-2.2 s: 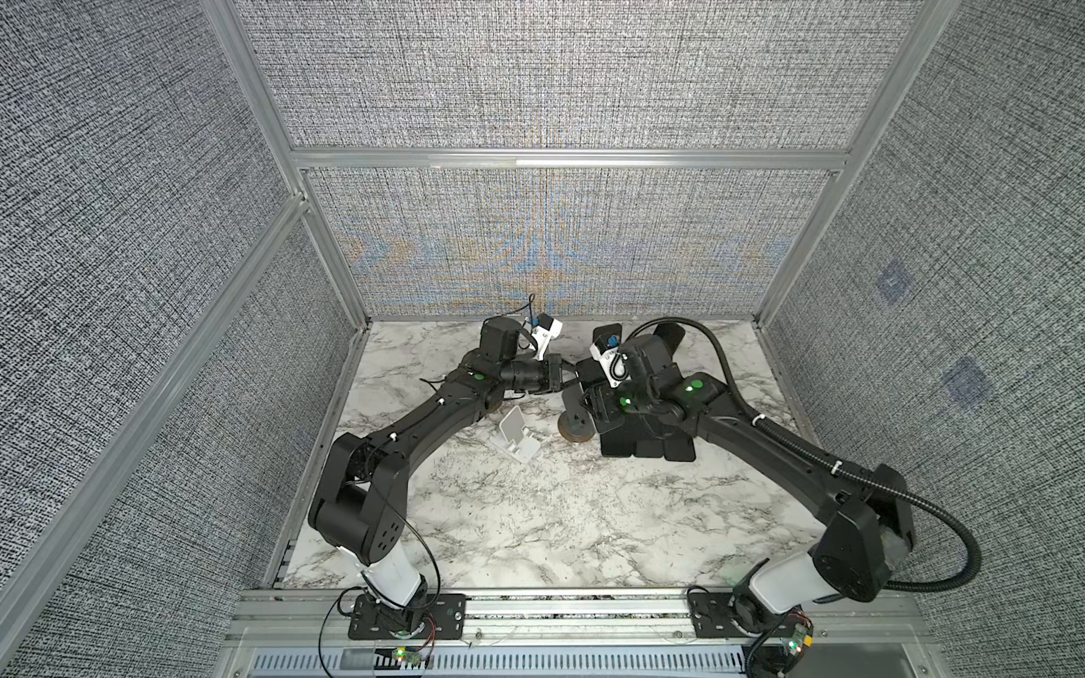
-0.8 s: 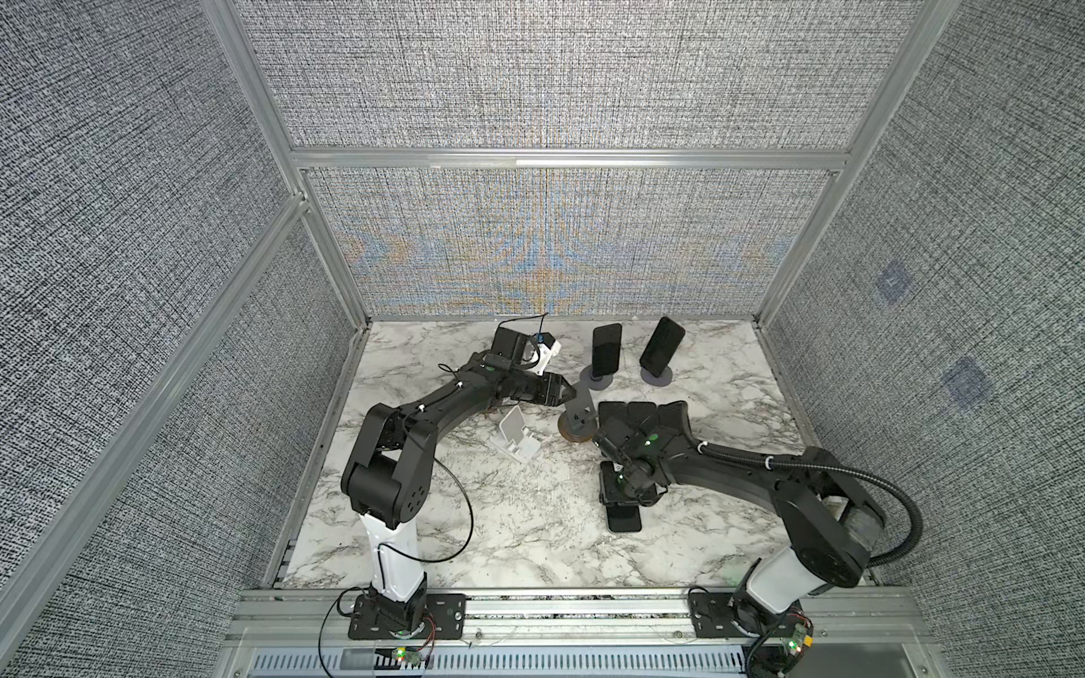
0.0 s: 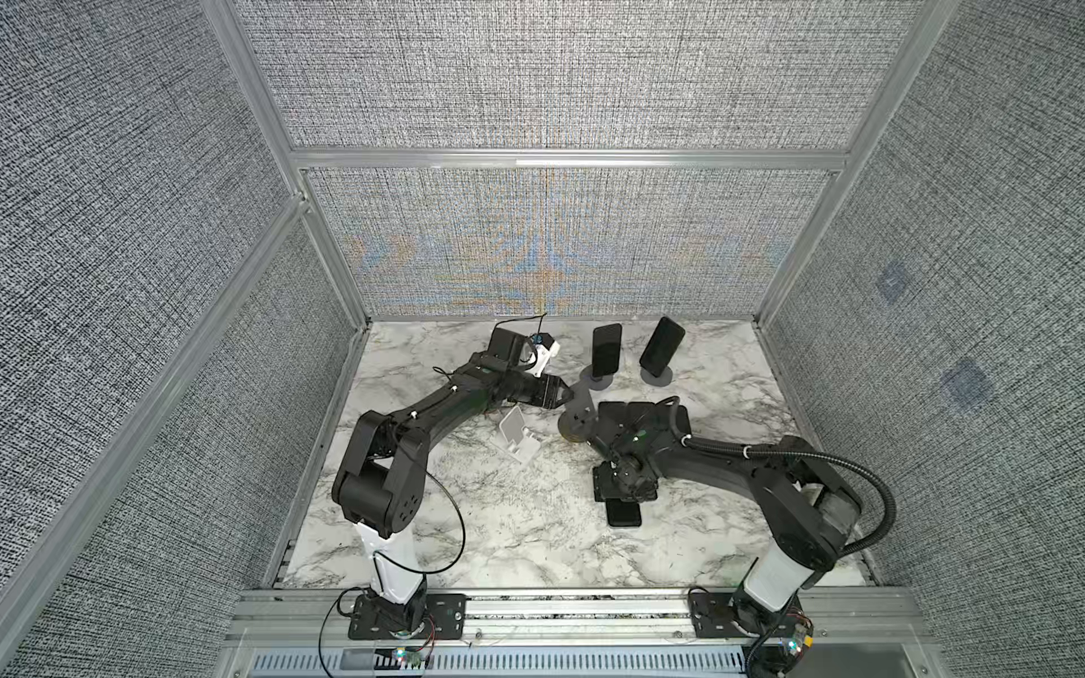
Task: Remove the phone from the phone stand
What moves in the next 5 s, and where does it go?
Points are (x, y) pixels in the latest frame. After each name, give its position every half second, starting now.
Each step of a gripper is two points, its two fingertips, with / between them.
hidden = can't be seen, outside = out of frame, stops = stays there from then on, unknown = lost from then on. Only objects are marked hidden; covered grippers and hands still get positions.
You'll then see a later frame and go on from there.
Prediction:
robot's left gripper: (558, 393)/(574, 396) (558, 394)/(573, 397) (566, 396)/(573, 398) (567, 392)/(571, 392) (558, 386)/(569, 388) (569, 345)/(588, 354) (585, 328)/(601, 338) (598, 328)/(608, 334) (606, 327)/(609, 329) (607, 331)/(608, 331) (609, 320)/(610, 321)
robot's right gripper: (601, 495)/(635, 495) (599, 492)/(636, 492) (618, 445)/(657, 446) (654, 385)/(692, 383) (656, 377)/(694, 374) (670, 394)/(709, 391) (669, 410)/(707, 406) (671, 415)/(708, 411) stops

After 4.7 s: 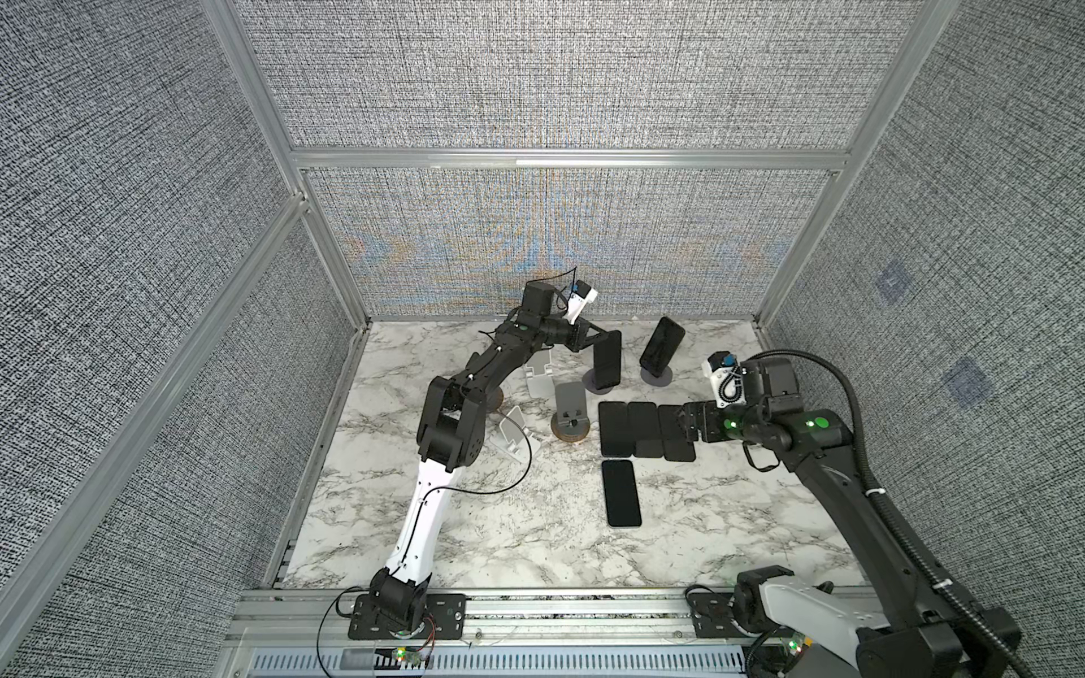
black smartphone: (607, 359) (615, 359) (615, 373) (615, 380) (617, 383) (646, 401) (671, 472) (670, 495) (660, 495) stops
robot's left gripper: (606, 333)/(607, 333) (612, 316)/(614, 316) (609, 345)/(610, 345) (609, 348)/(610, 348) (608, 349)/(610, 349) (586, 337)/(603, 336) (502, 356)/(531, 358) (493, 382)/(522, 384) stops
robot's right gripper: (675, 417)/(714, 413) (666, 412)/(703, 405) (616, 392)/(652, 381) (598, 387)/(630, 378) (602, 387)/(626, 381) (626, 399)/(652, 395) (663, 486)/(692, 485) (649, 502)/(677, 502) (643, 499)/(671, 500) stops

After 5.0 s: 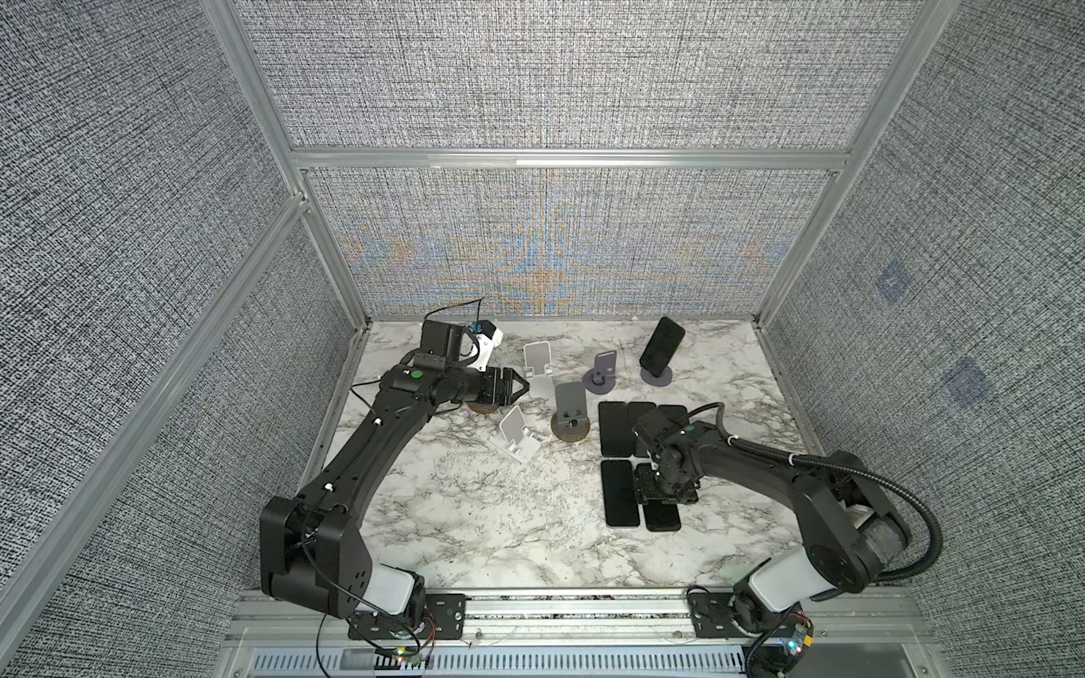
robot's left gripper: (500, 384)/(527, 387) (501, 385)/(528, 387) (501, 385)/(528, 387) (501, 384)/(528, 387) (501, 384)/(528, 387) (500, 383)/(527, 386) (501, 379)/(530, 386) (535, 412)/(564, 423) (546, 419)/(575, 432) (550, 416)/(579, 429) (562, 398)/(590, 412)
robot's right gripper: (639, 501)/(672, 501) (634, 493)/(666, 495) (611, 480)/(627, 477) (586, 494)/(594, 492) (592, 489)/(600, 488) (598, 458)/(616, 456) (662, 393)/(684, 392) (674, 348)/(691, 348) (662, 343)/(675, 342) (674, 341)/(675, 341) (686, 338)/(687, 338)

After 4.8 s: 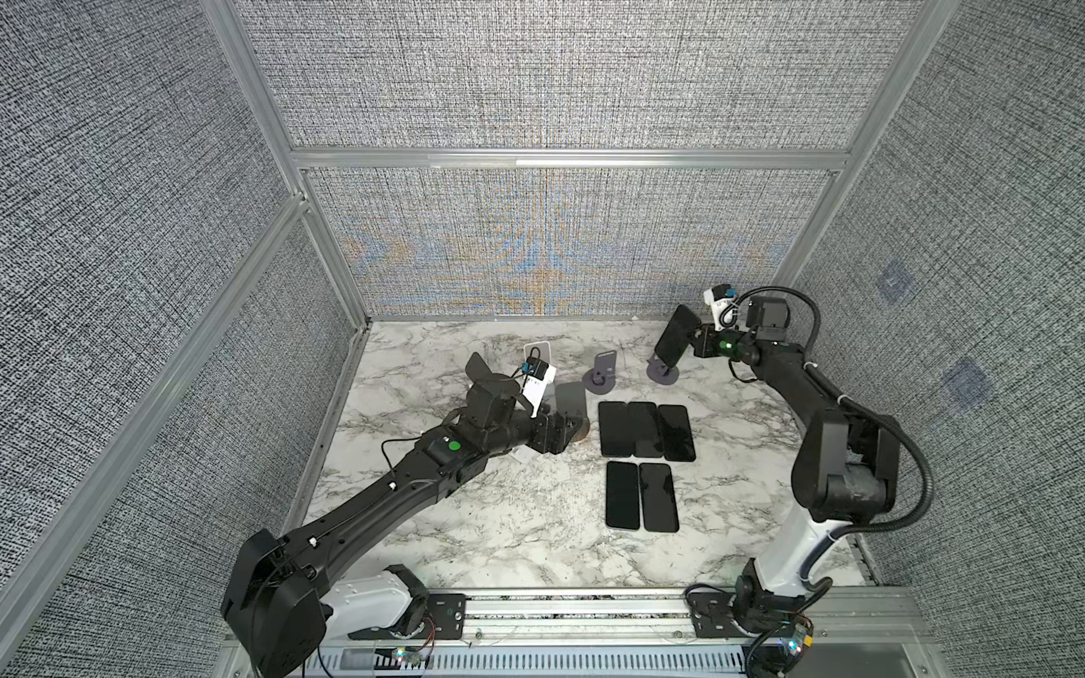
black smartphone: (676, 336) (654, 386) (634, 429) (623, 426) (616, 421) (615, 413) (607, 397) (602, 387) (605, 388) (611, 389) (670, 445)
robot's left gripper: (551, 409)/(581, 422) (582, 363)/(606, 381) (605, 368)/(618, 382) (616, 391)/(623, 400) (617, 402)/(618, 404) (615, 397)/(616, 399) (605, 372)/(608, 372) (593, 368)/(595, 367) (598, 370)/(601, 369) (591, 370)/(608, 368) (563, 359)/(591, 363)
robot's right gripper: (684, 332)/(685, 332) (664, 381)/(665, 381) (642, 423)/(643, 422) (632, 422)/(632, 422) (625, 412)/(625, 412) (631, 410)/(636, 402) (655, 416)/(679, 409) (603, 417)/(638, 401) (587, 399)/(613, 390) (594, 397)/(614, 390) (652, 447)/(677, 442)

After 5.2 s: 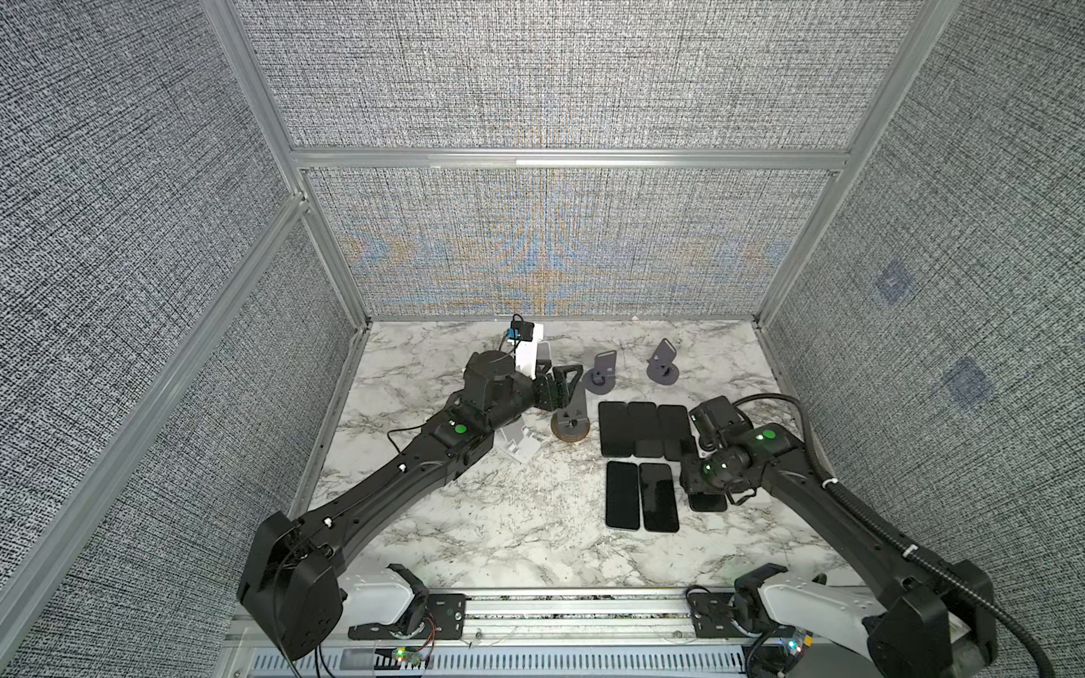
black smartphone: (700, 475) (705, 491) (699, 496) stops
robot's left gripper: (551, 362)/(580, 368) (540, 371)/(569, 377) (538, 371)/(566, 377) (538, 372)/(565, 377) (536, 373)/(563, 378) (535, 372)/(562, 377) (534, 371)/(562, 377) (533, 370)/(561, 376) (534, 372)/(561, 377) (535, 372)/(562, 378) (458, 371)/(499, 373)
robot's right gripper: (683, 481)/(711, 481) (692, 511)/(720, 512) (678, 512)/(705, 514) (674, 509)/(704, 511) (668, 498)/(701, 499) (674, 492)/(701, 493) (674, 471)/(701, 471) (674, 507)/(679, 507) (674, 514)/(677, 514) (677, 505)/(681, 505) (676, 431)/(710, 433)

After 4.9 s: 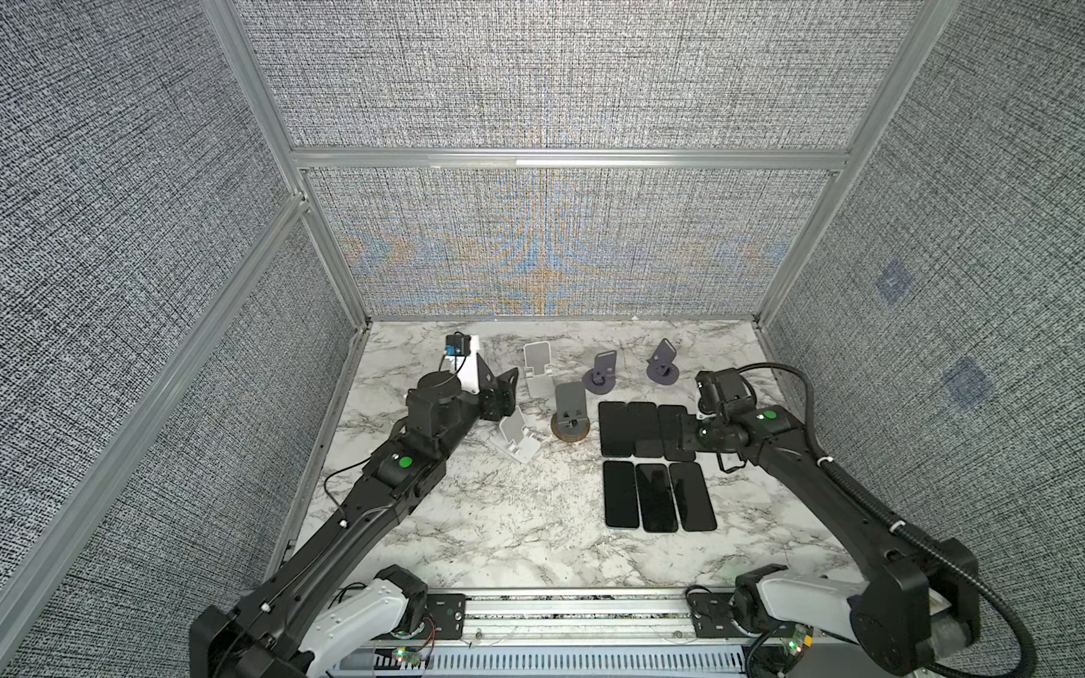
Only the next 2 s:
robot's left gripper: (478, 367)/(516, 371) (375, 432)/(421, 418) (382, 417)/(425, 409) stops
robot's right gripper: (676, 434)/(704, 436) (668, 418)/(710, 416) (670, 413)/(711, 408) (683, 416)/(725, 416) (683, 411)/(724, 412)

